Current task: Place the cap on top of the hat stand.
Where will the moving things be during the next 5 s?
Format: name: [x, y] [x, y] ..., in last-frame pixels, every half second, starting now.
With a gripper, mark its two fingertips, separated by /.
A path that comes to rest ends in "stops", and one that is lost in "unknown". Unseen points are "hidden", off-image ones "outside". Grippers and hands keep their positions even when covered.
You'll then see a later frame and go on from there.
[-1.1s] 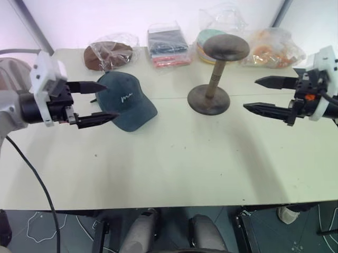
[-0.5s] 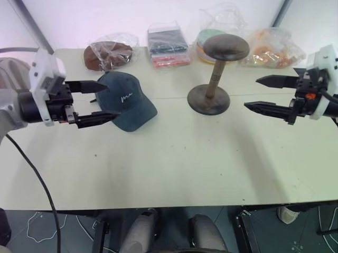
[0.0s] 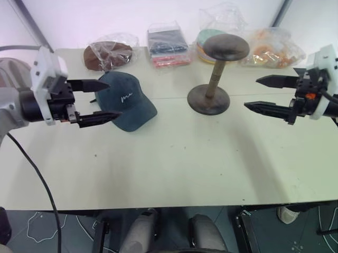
dark teal baseball cap: [125, 101] [126, 100] [128, 100] [129, 100] [129, 100] [129, 100] [128, 101] [126, 97] [124, 95] [125, 85] [139, 41]
left gripper: [110, 86]/[123, 113] [115, 96]/[127, 121] [120, 109]/[131, 131] [125, 122]/[135, 142] [130, 116]/[141, 136] [132, 112]/[142, 131] [131, 114]/[139, 127] [130, 118]/[133, 122] [126, 117]/[128, 120] [125, 106]/[127, 109] [137, 64]/[139, 67]
right gripper: [256, 81]/[244, 104] [251, 84]/[240, 107] [246, 88]/[234, 111] [241, 92]/[229, 114] [240, 93]/[228, 115] [241, 93]/[229, 114] [242, 92]/[231, 114] [244, 91]/[232, 113] [244, 90]/[232, 113] [247, 87]/[235, 110] [262, 77]/[249, 98]

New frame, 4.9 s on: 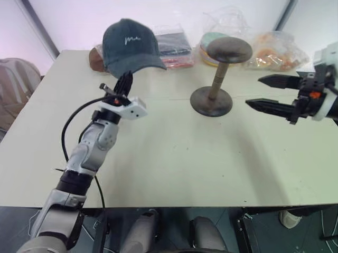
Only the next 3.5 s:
dark teal baseball cap: [132, 48] [167, 13] [222, 19] [235, 38] [229, 59] [227, 66] [226, 75] [224, 73]
left gripper: [130, 71]/[132, 74] [164, 39]/[166, 42] [212, 48]/[215, 51] [225, 67]/[227, 70] [220, 87]/[221, 91] [217, 96]/[218, 99] [210, 102]/[218, 119] [199, 107]/[210, 128]
right gripper: [258, 80]/[245, 101] [278, 68]/[264, 88] [291, 65]/[276, 82] [296, 70]/[281, 86] [298, 73]/[285, 89] [302, 79]/[287, 94] [302, 80]/[286, 95] [298, 81]/[282, 95]

